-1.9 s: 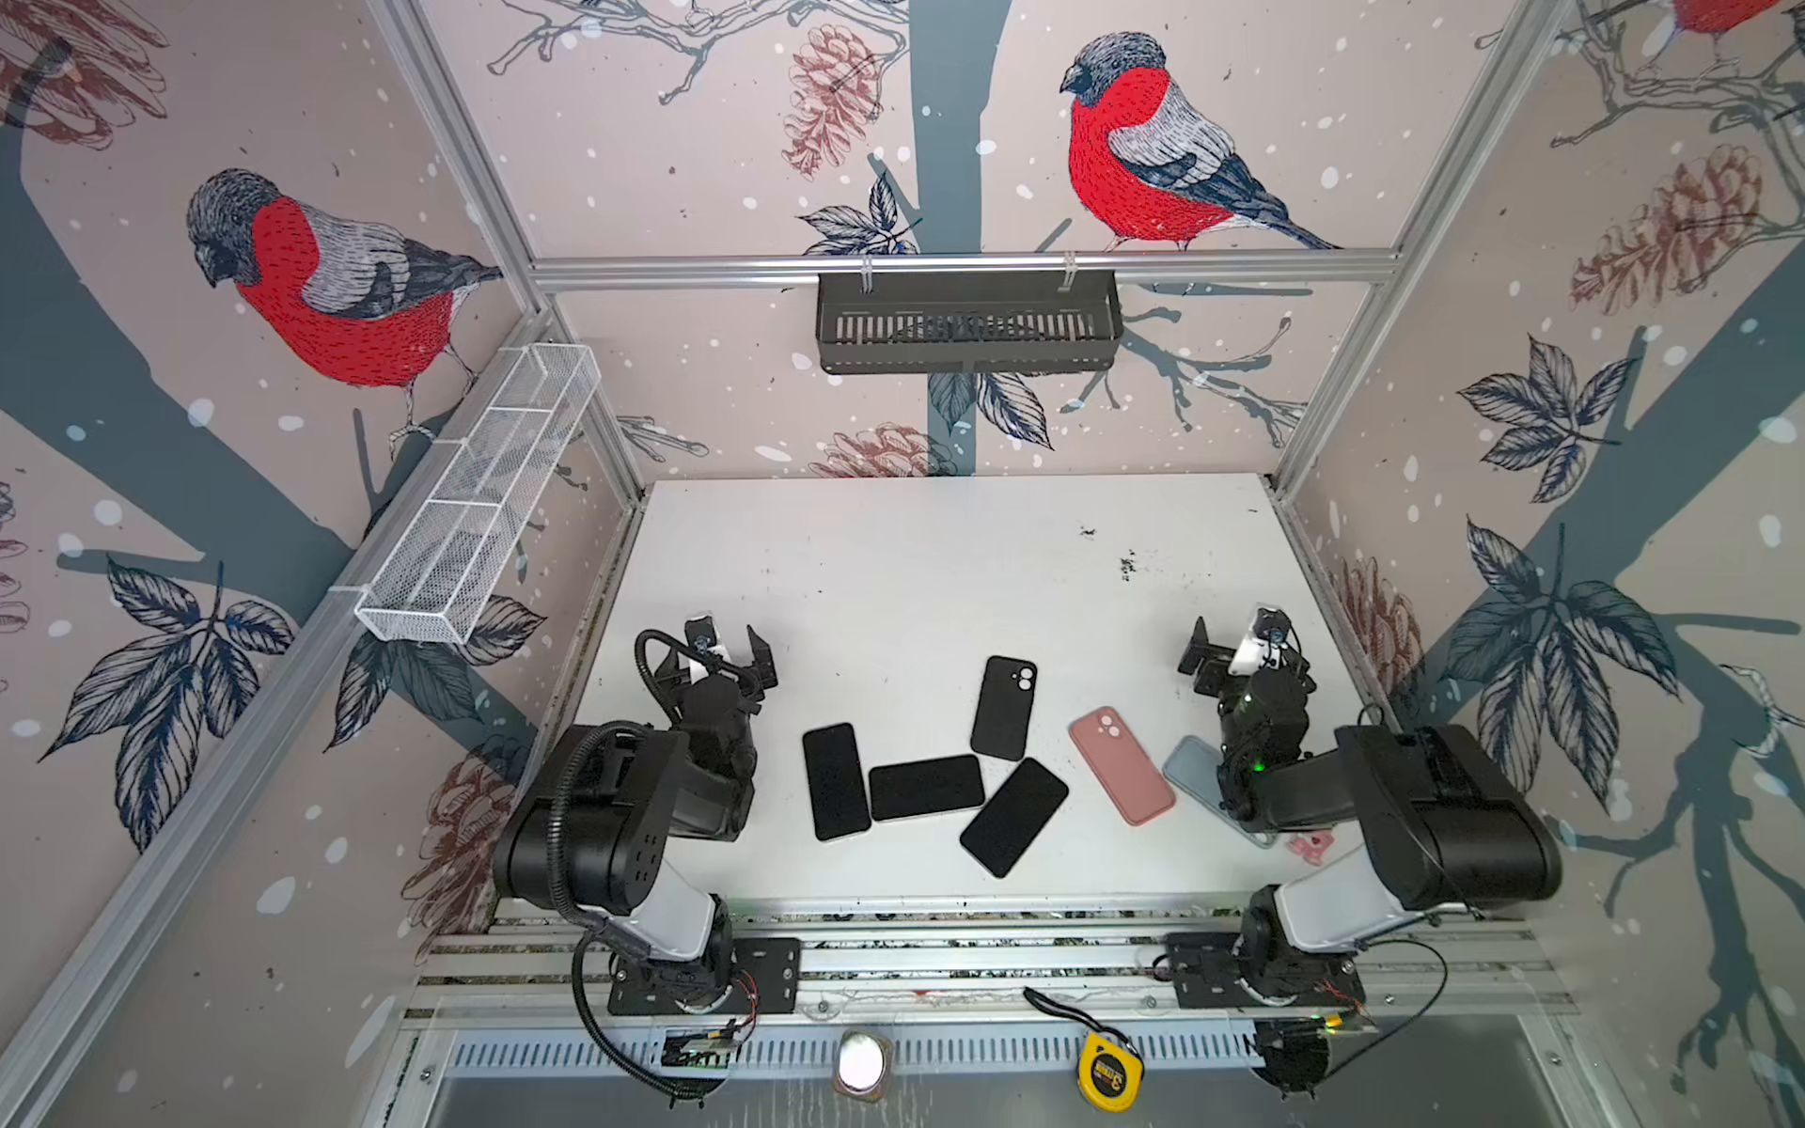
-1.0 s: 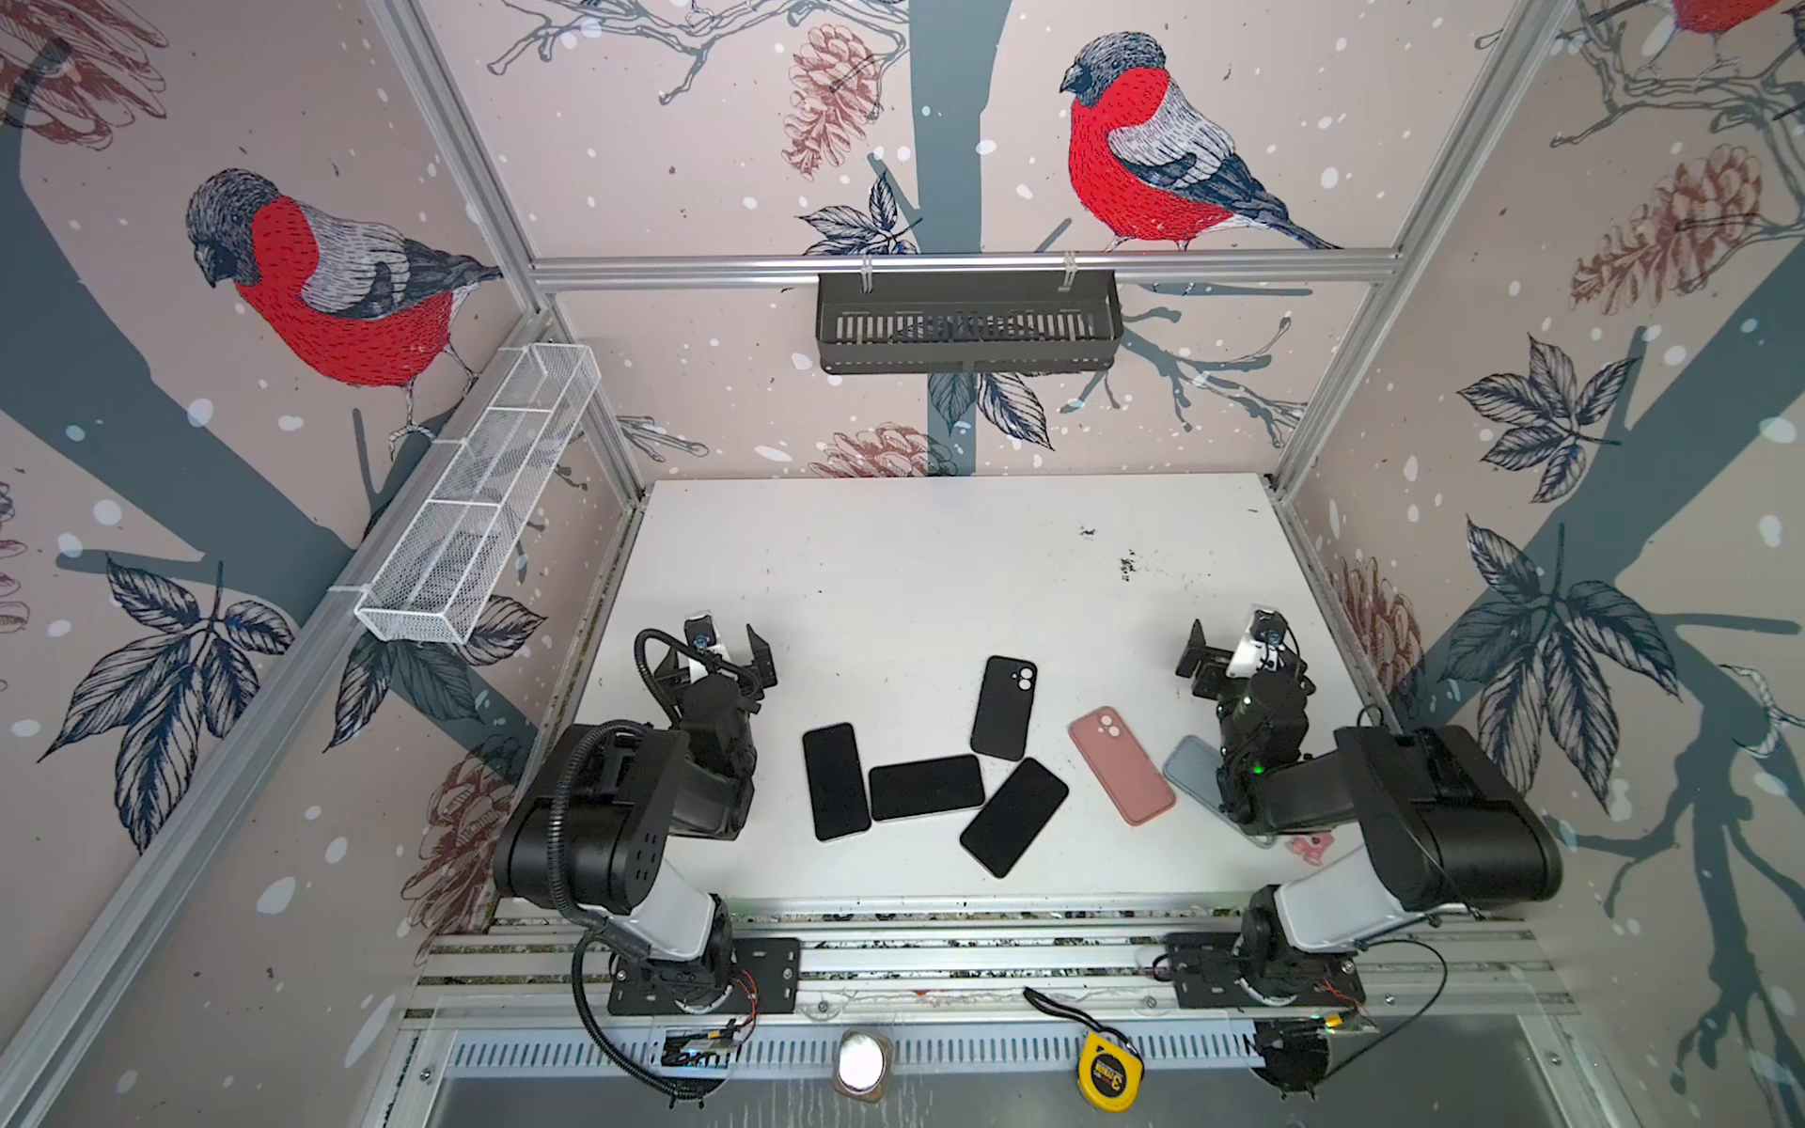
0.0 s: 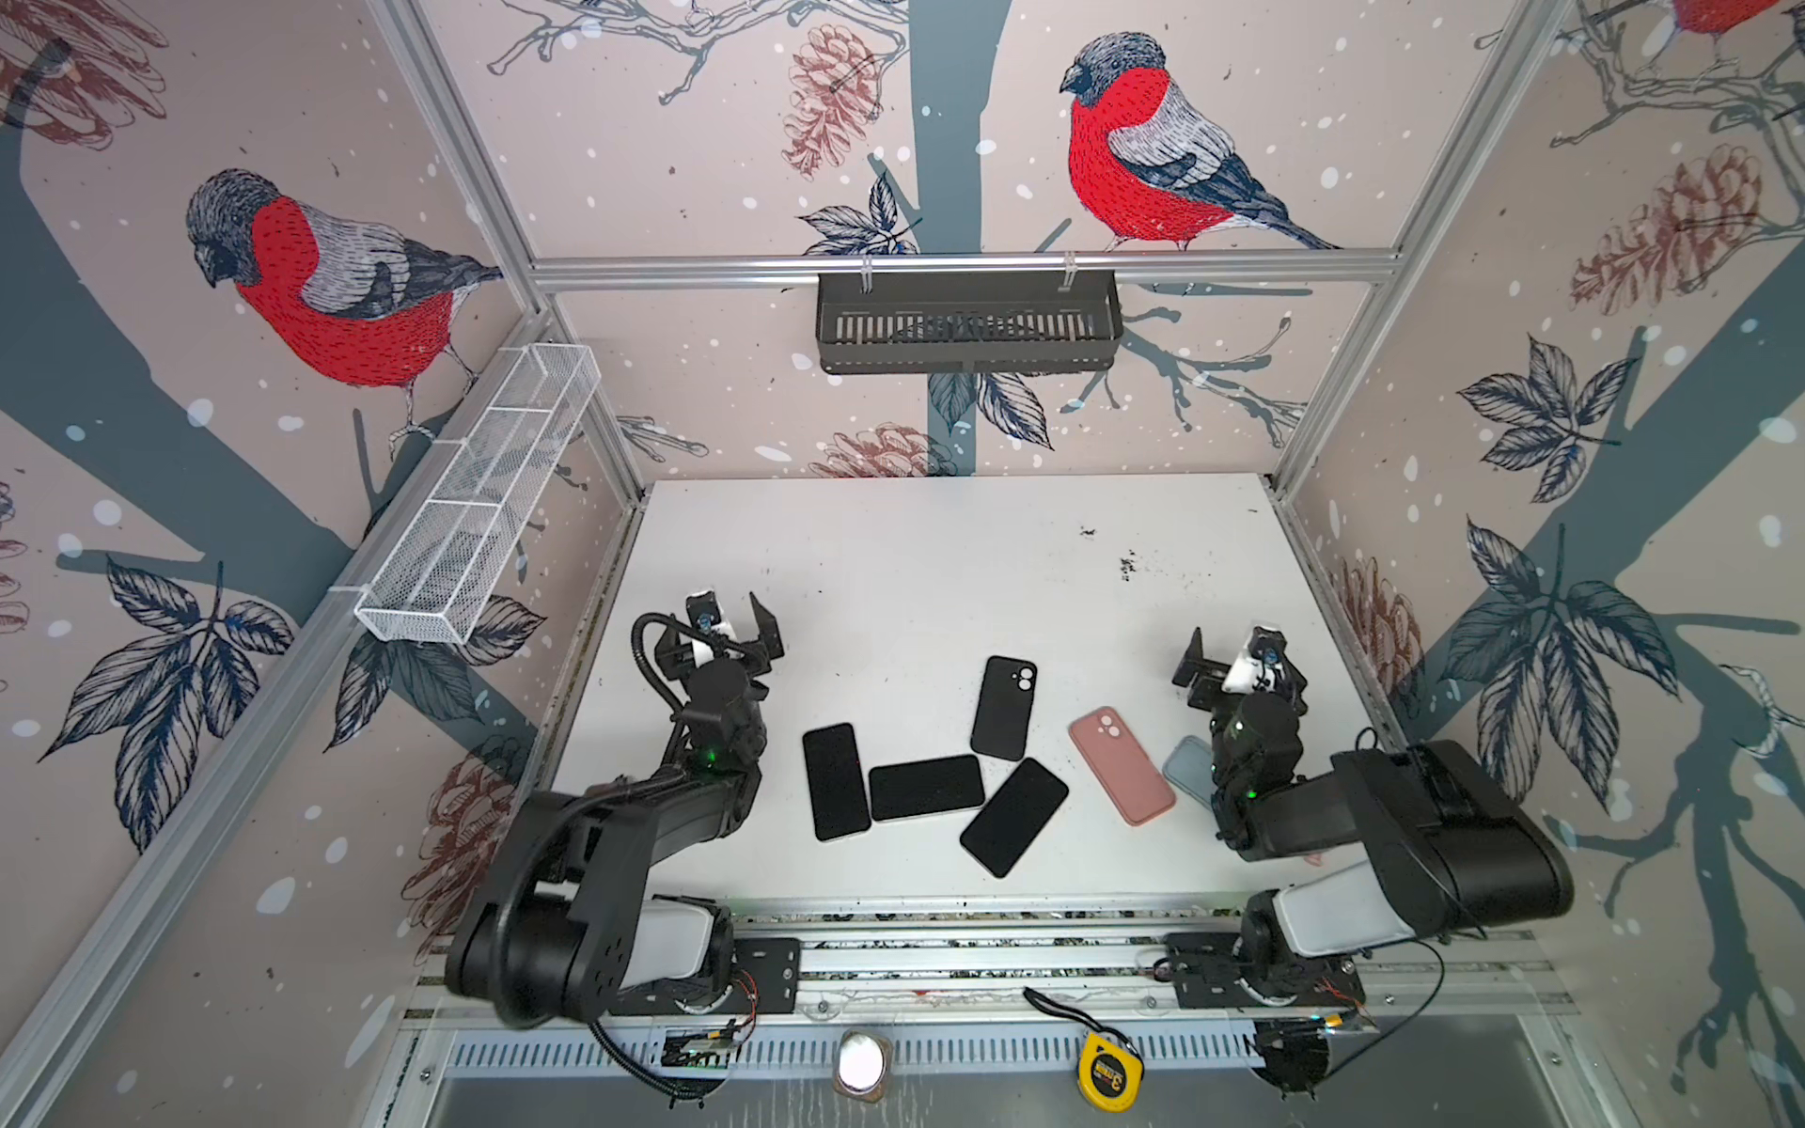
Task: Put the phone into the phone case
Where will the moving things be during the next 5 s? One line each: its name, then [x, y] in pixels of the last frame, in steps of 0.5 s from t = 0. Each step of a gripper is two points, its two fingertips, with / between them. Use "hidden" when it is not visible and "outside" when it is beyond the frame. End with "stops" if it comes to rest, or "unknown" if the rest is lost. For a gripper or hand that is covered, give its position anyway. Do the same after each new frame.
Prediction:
black phone case: [1004, 708] [1004, 708] [1004, 708] [1003, 702] [998, 689] [991, 679] stops
robot's left gripper: [675, 613]/[748, 593] [800, 638]/[873, 637] [805, 665]/[874, 669] stops
robot's right gripper: [1200, 634]/[1273, 651] [1120, 506]/[1198, 523] [1056, 683]/[1090, 683] [1024, 709]/[1037, 708] [1013, 662]/[1014, 661] [991, 687]/[1057, 685] [1003, 779]/[1071, 811] [993, 787]/[1050, 826] [1001, 791]/[1055, 828] [1017, 769]/[1080, 795] [1016, 780]/[1070, 800]

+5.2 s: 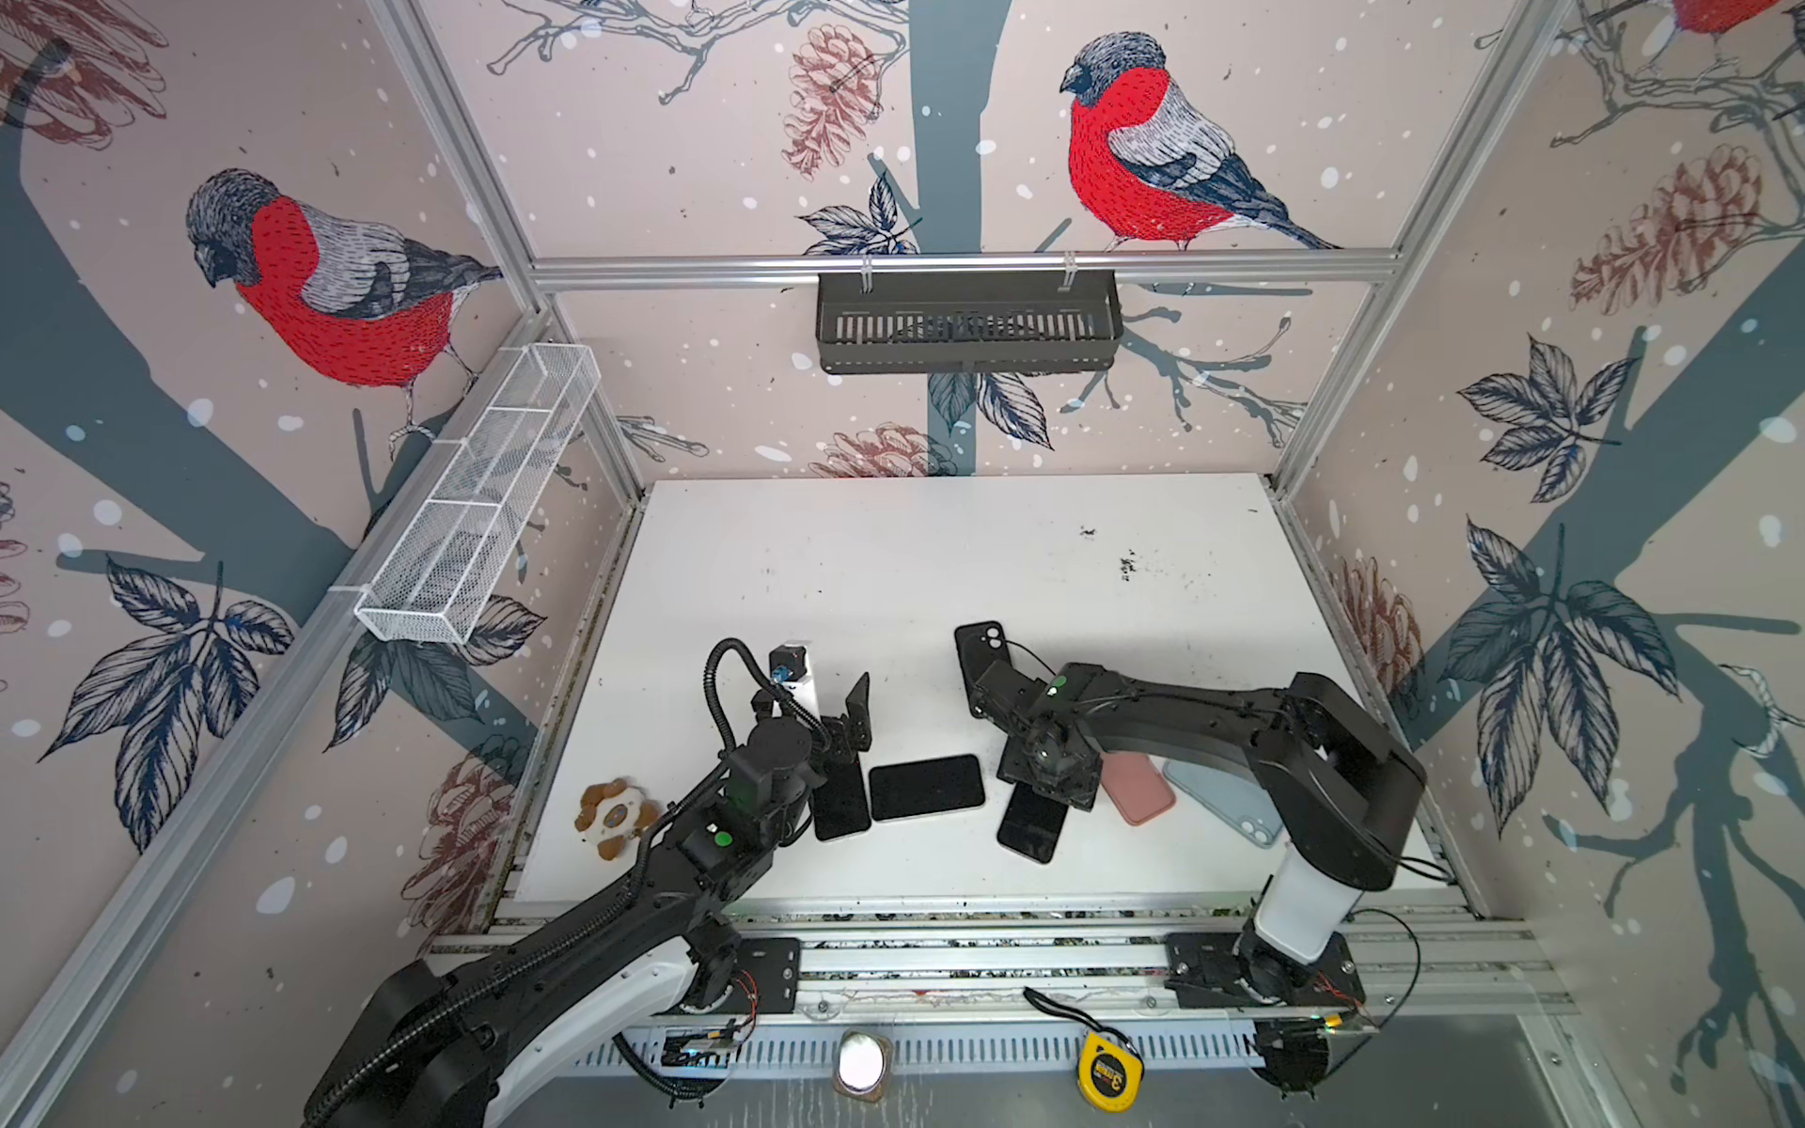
black smartphone: [1038, 804] [1035, 719] [1016, 686] [1006, 672] [998, 669] [993, 671] [989, 674] [972, 685] stops
robot's left gripper: [803, 671]/[865, 676] [802, 672]/[865, 677] [800, 672]/[862, 676] [799, 671]/[861, 675] [798, 670]/[861, 674] [796, 670]/[858, 673] [794, 671]/[856, 673] [796, 671]/[858, 674] [804, 639]/[851, 635] [906, 616]/[940, 616] [921, 652]/[957, 649]
robot's right gripper: [1021, 773]/[1072, 792] [1013, 691]/[1063, 692] [983, 662]/[1028, 649] [971, 657]/[1017, 647] [956, 664]/[1015, 652] [963, 670]/[1024, 659] [963, 676]/[1006, 664] [941, 707]/[969, 669] [977, 664]/[1032, 627] [1012, 713]/[1056, 719] [986, 711]/[1021, 729]

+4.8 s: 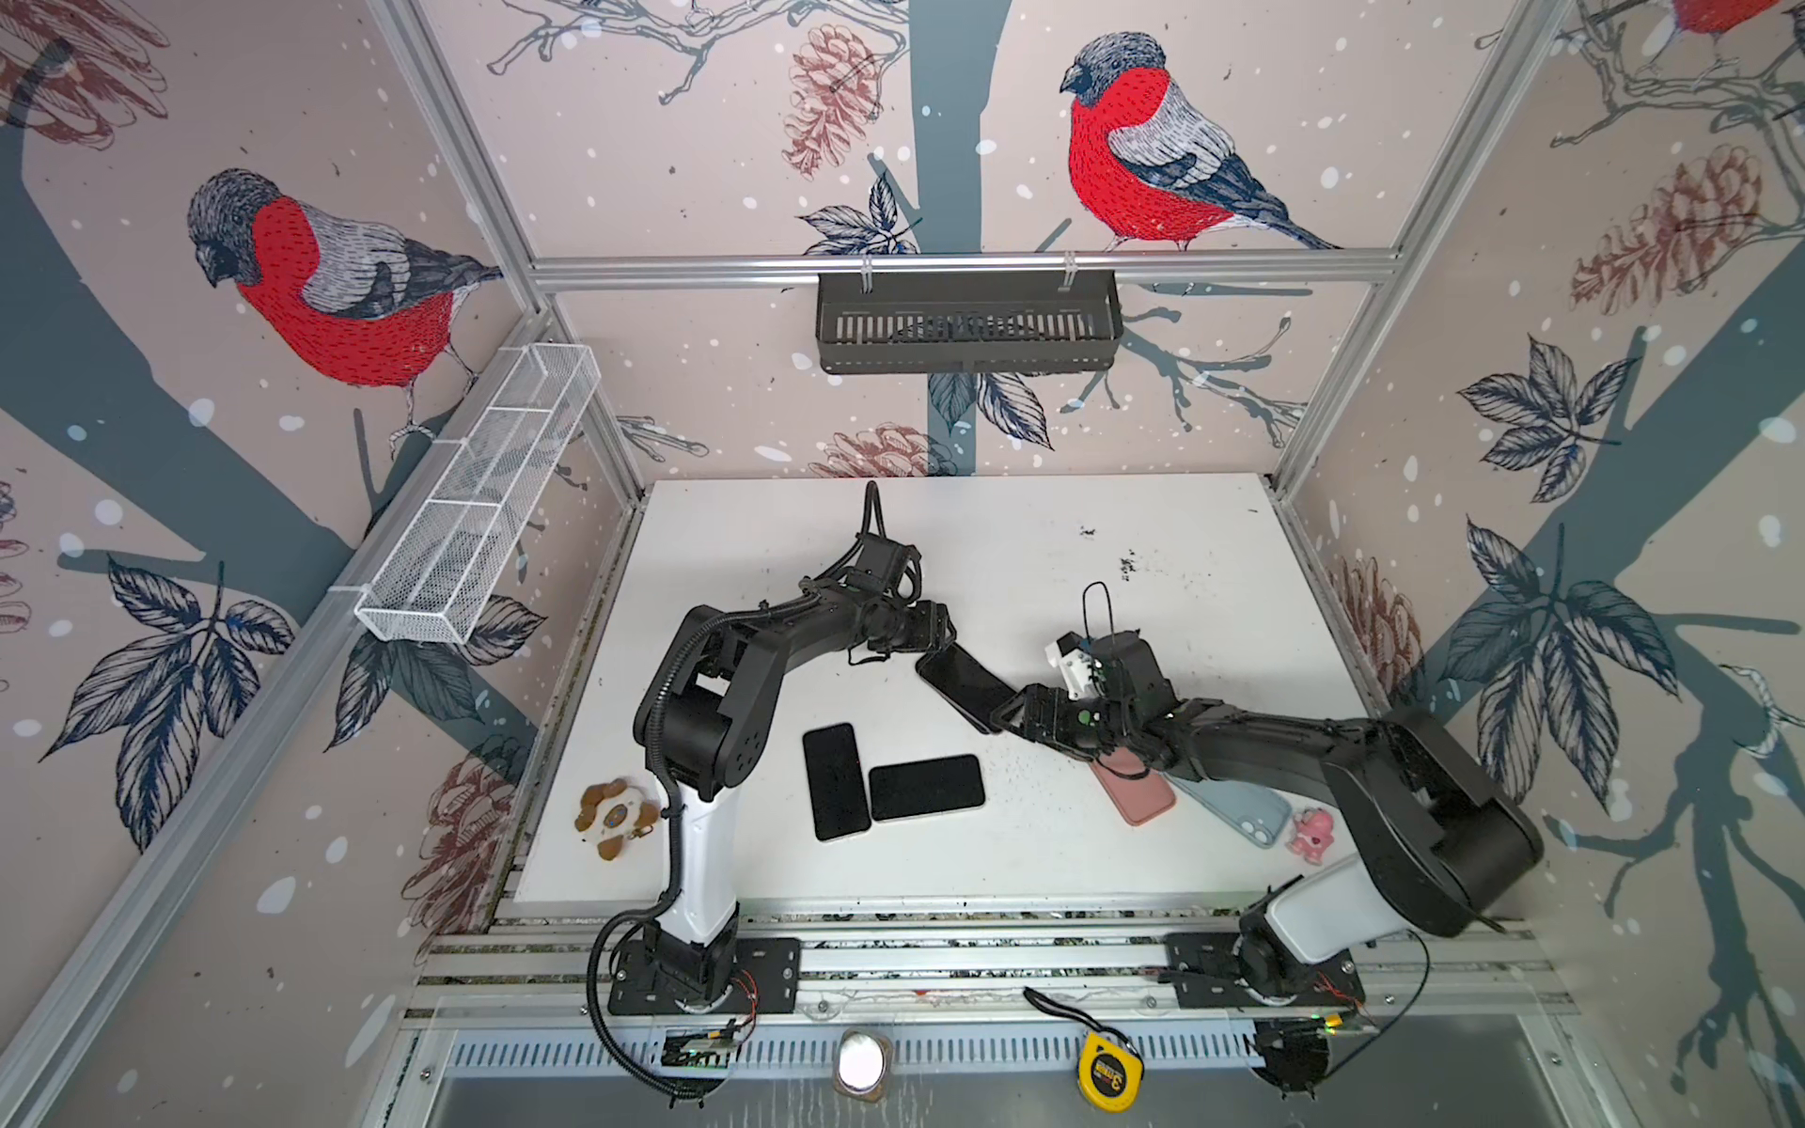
robot's left gripper: [920, 637]/[956, 636] [916, 684]/[952, 680] [911, 706]/[944, 699] [904, 704]/[937, 701] [867, 712]/[897, 704] [867, 711]/[897, 703] [868, 710]/[898, 702] [891, 701]/[920, 693] [921, 690]/[941, 686] [925, 683]/[936, 681] [912, 693]/[939, 688]
robot's right gripper: [993, 718]/[1031, 734] [981, 691]/[1016, 710] [1005, 679]/[1051, 692] [993, 717]/[1040, 712] [946, 736]/[958, 732] [935, 733]/[944, 731] [936, 726]/[946, 724] [985, 687]/[1022, 685] [1019, 704]/[1053, 705] [1006, 710]/[1032, 713] [1001, 711]/[1030, 714]

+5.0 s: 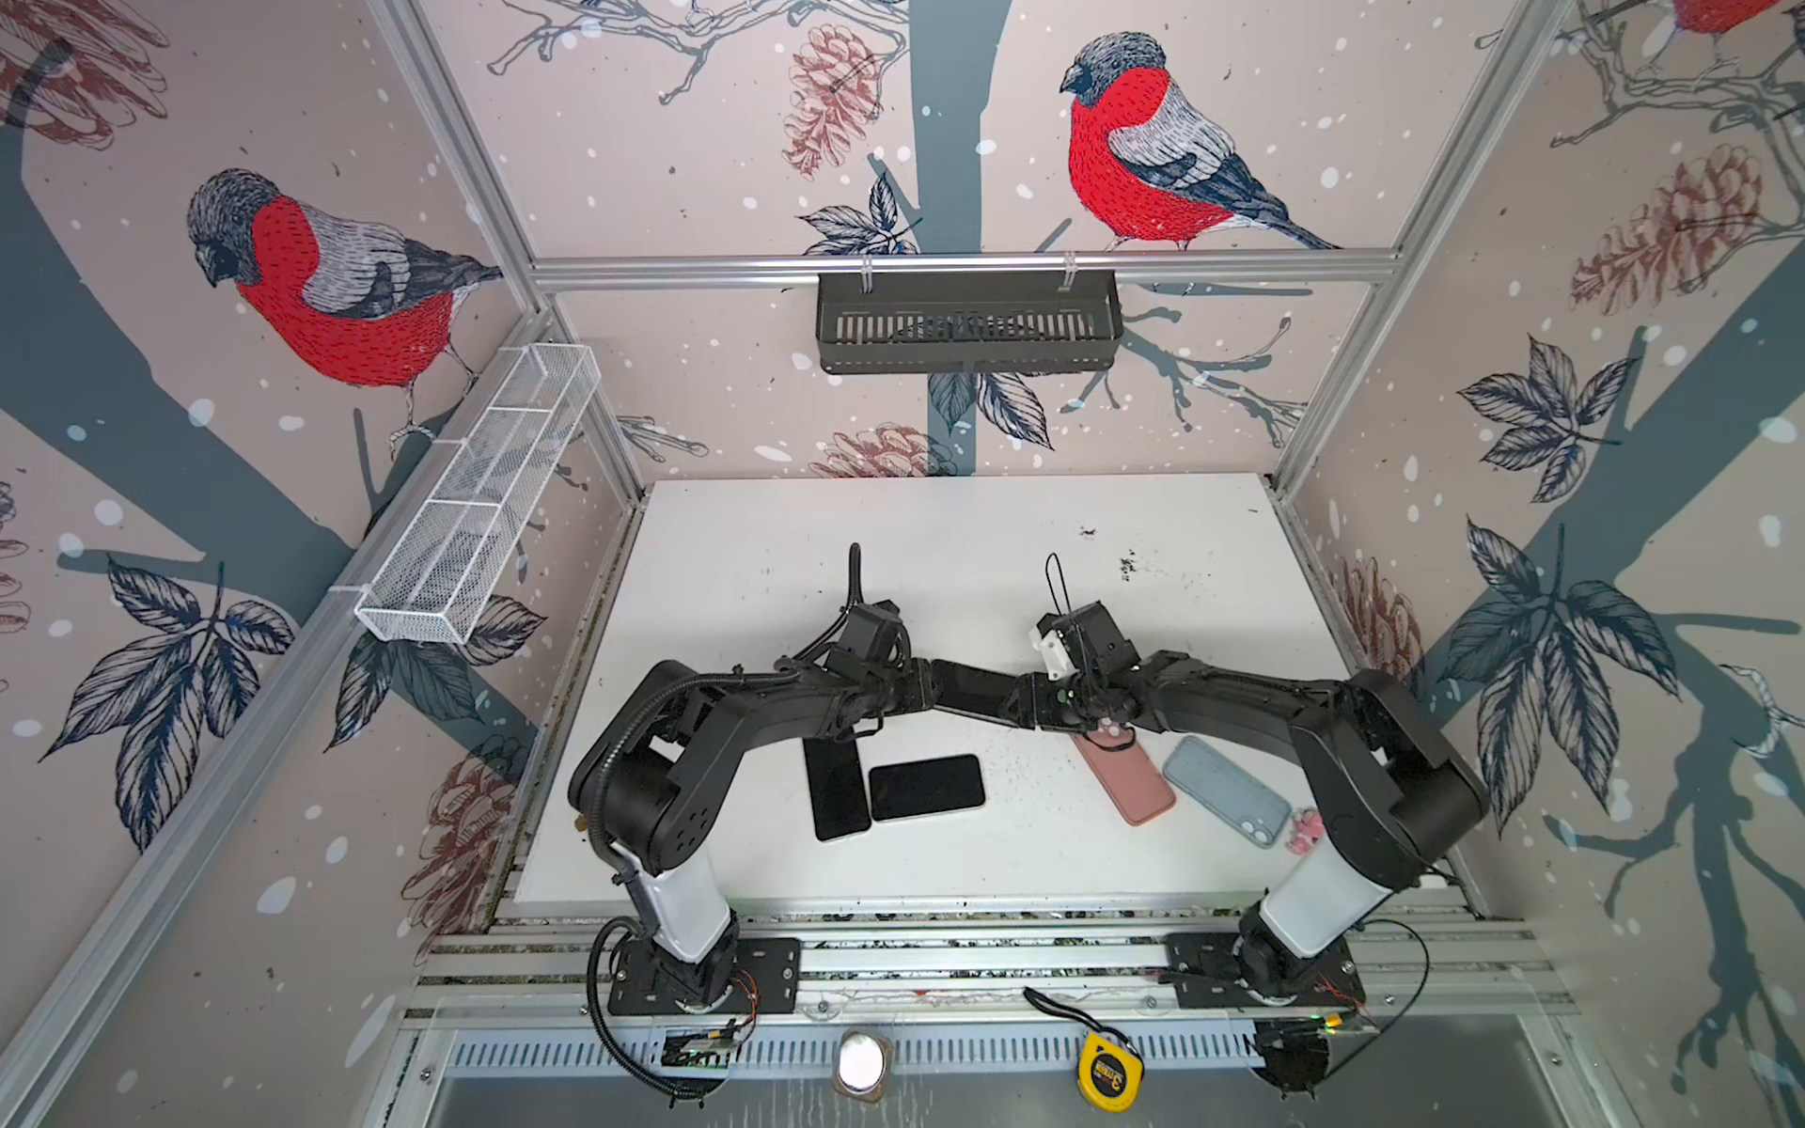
robot's left gripper: [912, 693]/[939, 688] [905, 720]/[923, 716] [921, 702]/[935, 699] [906, 698]/[921, 696] [914, 702]/[925, 702] [920, 714]/[928, 715] [932, 708]/[943, 709] [932, 695]/[951, 697] [874, 713]/[891, 710] stops
robot's right gripper: [1001, 711]/[1030, 714] [1009, 702]/[1044, 705] [1013, 711]/[1048, 714] [1016, 718]/[1051, 720] [1016, 720]/[1051, 723] [1018, 723]/[1053, 726] [1018, 724]/[1053, 726] [1016, 719]/[1051, 722] [971, 664]/[1023, 641] [956, 701]/[991, 663] [946, 695]/[977, 657]

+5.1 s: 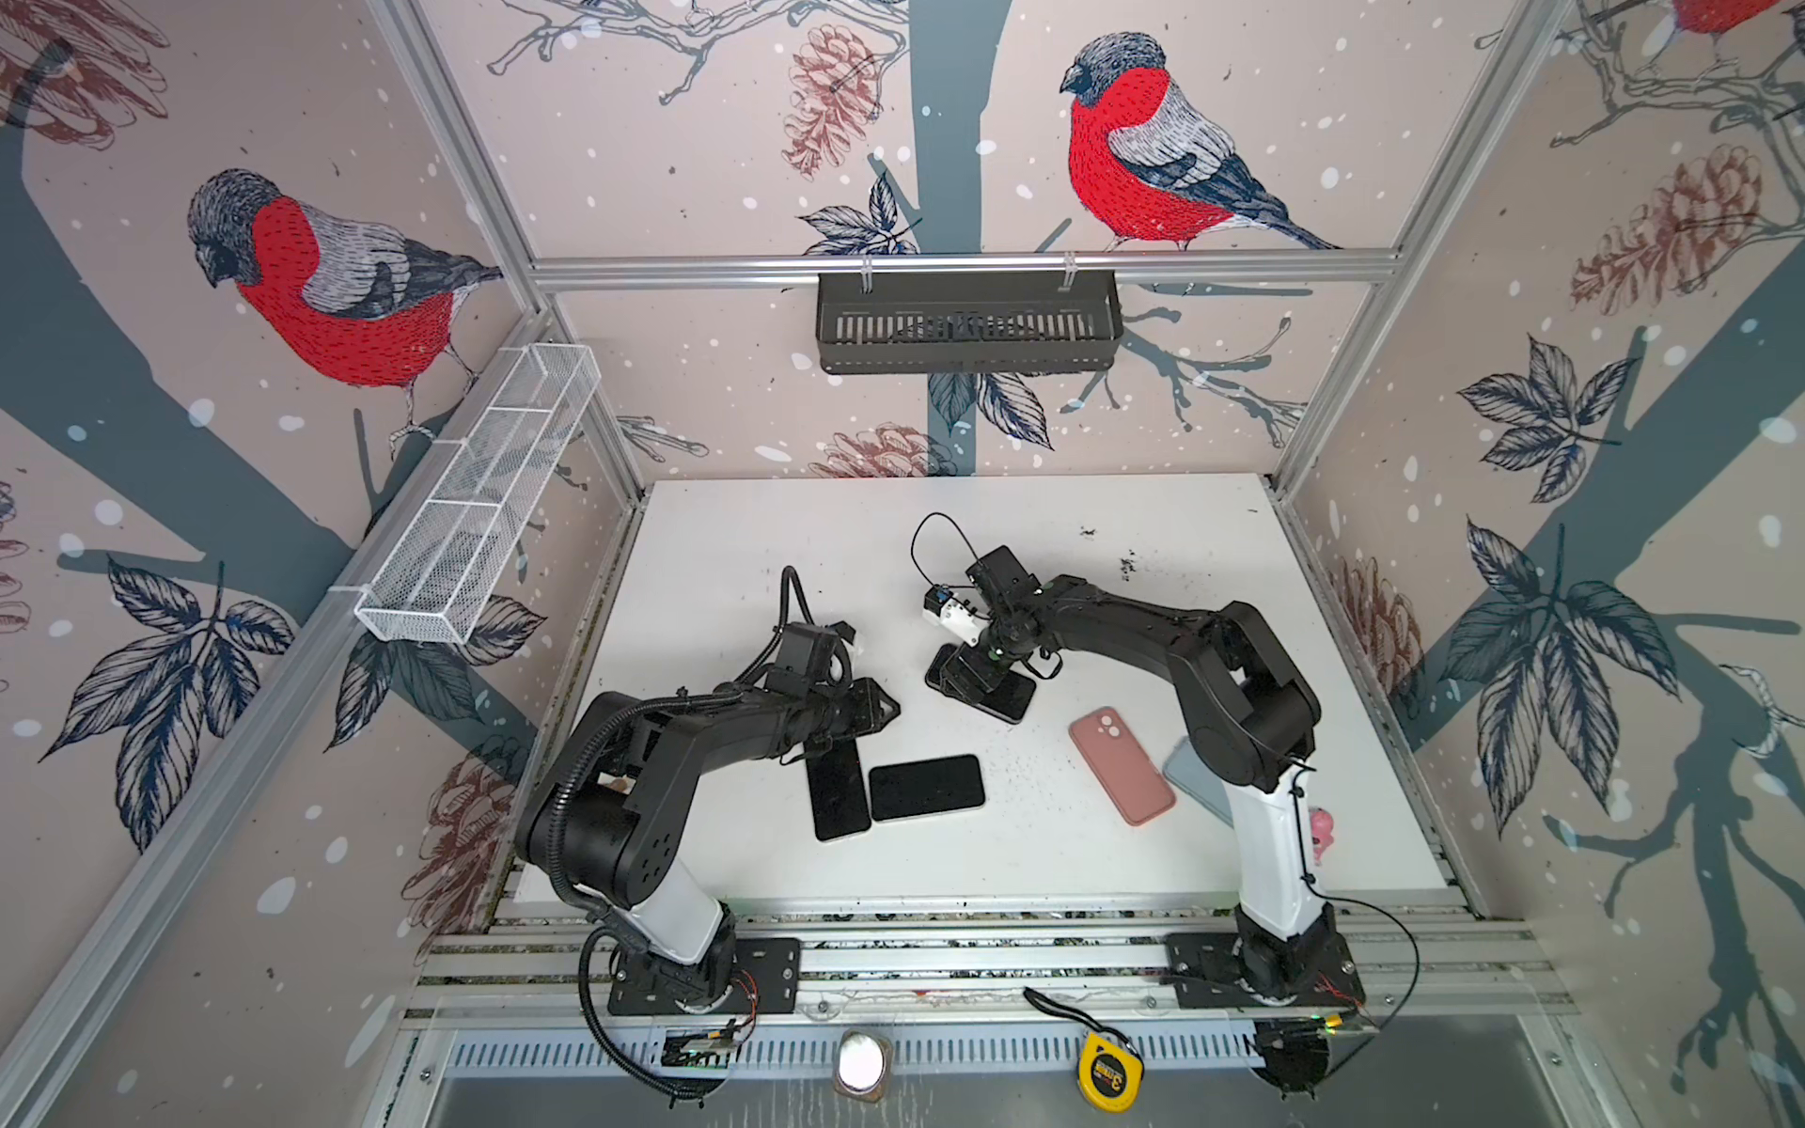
black phone case: [981, 682] [981, 681] [976, 709] [976, 750] [976, 750] [976, 750] [979, 750] [1001, 744] [1010, 742] [1003, 742] [987, 744]
black smartphone: [981, 682] [981, 681] [976, 709] [976, 750] [976, 750] [976, 750] [979, 750] [1001, 744] [1010, 742] [1003, 742] [987, 744]
robot's left gripper: [885, 713]/[899, 709] [885, 713]/[900, 710] [885, 705]/[901, 701] [903, 718]/[920, 715] [907, 731]/[925, 730] [922, 732]/[940, 734] [922, 740]/[936, 740] [948, 744]/[962, 744] [947, 740]/[962, 742] [947, 740]/[960, 741] [929, 739]/[940, 739]
robot's right gripper: [945, 695]/[976, 657] [947, 689]/[972, 657] [937, 727]/[963, 686] [937, 765]/[961, 721] [959, 713]/[1003, 675] [1028, 753]/[1071, 760] [1004, 764]/[1037, 777] [1026, 747]/[1055, 760] [1047, 732]/[1080, 738] [1042, 768]/[1057, 769] [1035, 747]/[1056, 748]

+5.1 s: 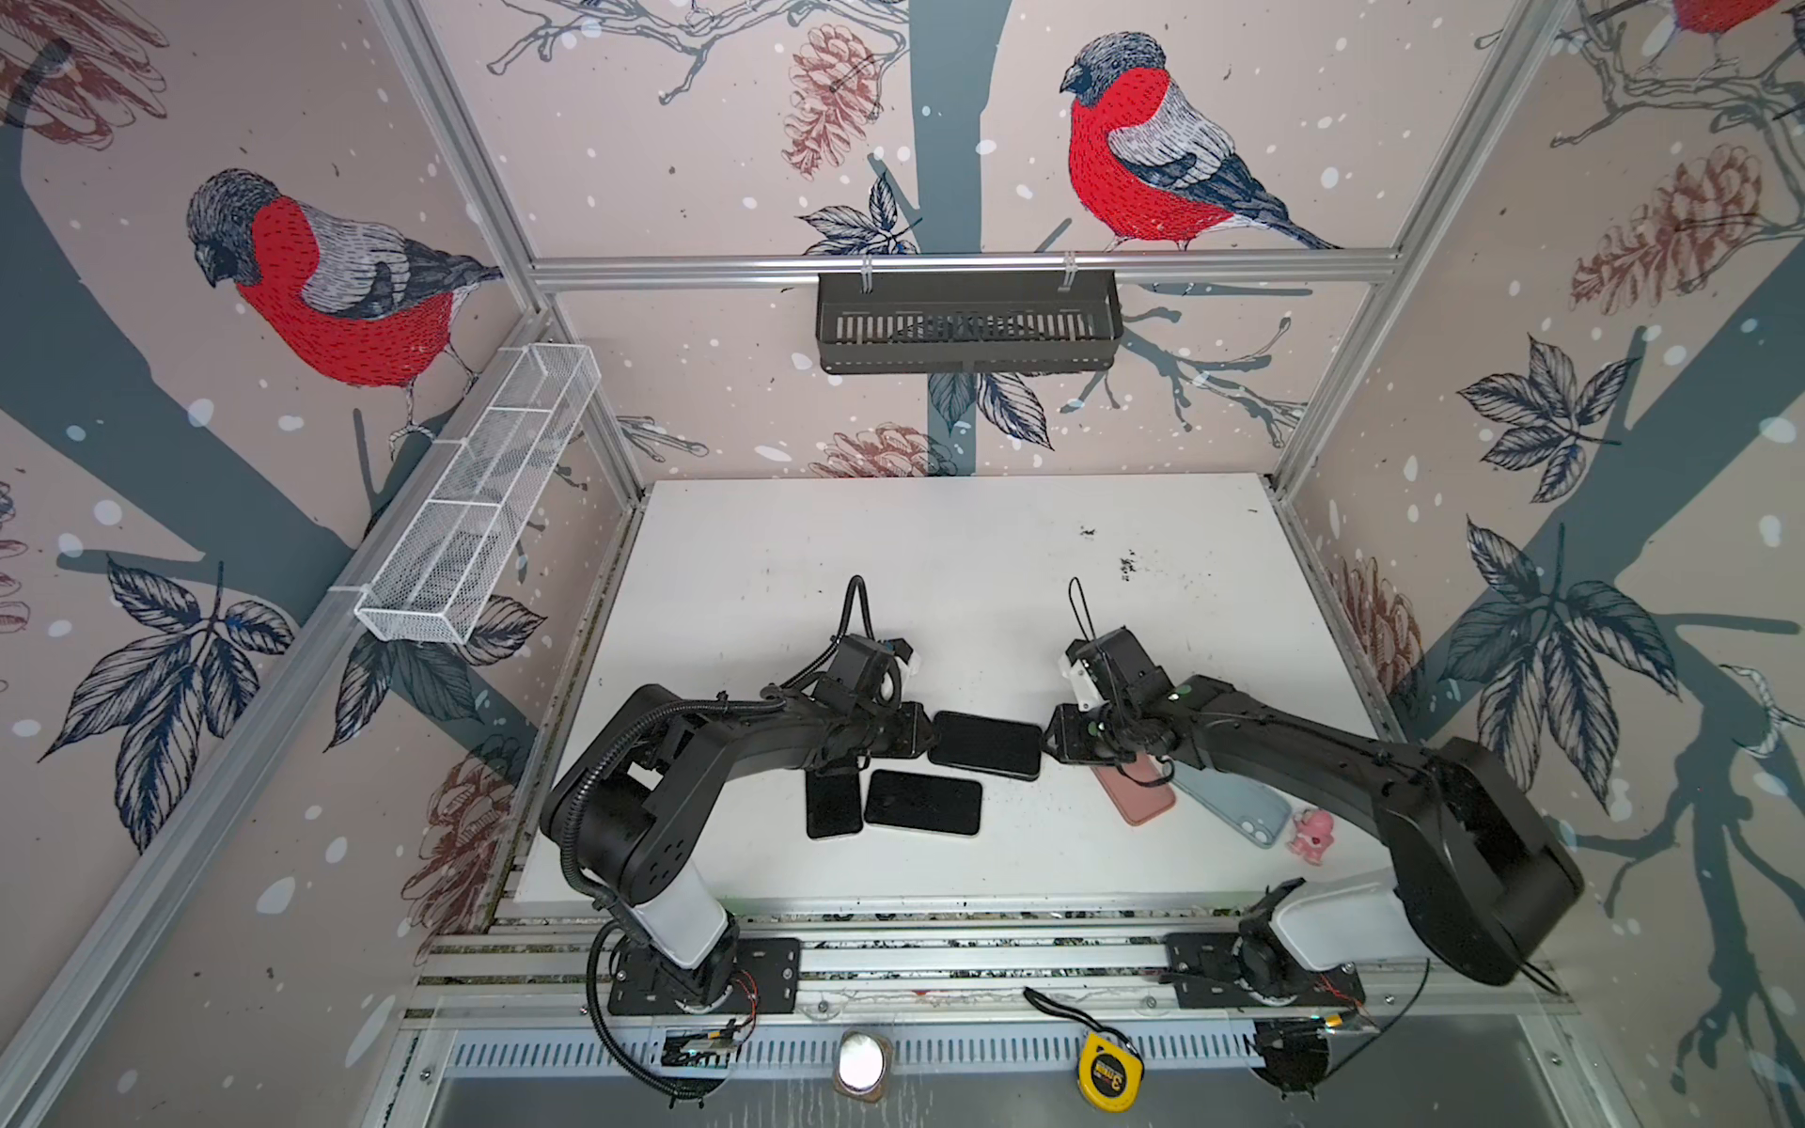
robot's left gripper: [929, 739]/[938, 739] [931, 739]/[939, 739] [931, 739]/[940, 739] [931, 738]/[939, 737] [917, 762]/[932, 763] [932, 753]/[946, 753] [956, 701]/[969, 701] [919, 719]/[933, 719] stops
robot's right gripper: [1041, 746]/[1059, 746] [1035, 765]/[1047, 765] [1039, 768]/[1042, 768] [1038, 763]/[1043, 763] [1044, 736]/[1051, 736] [1060, 763]/[1071, 762] [1052, 753]/[1078, 753] [995, 777]/[1022, 778] [1019, 706]/[1047, 711] [999, 736]/[1027, 738] [990, 758]/[1015, 756]

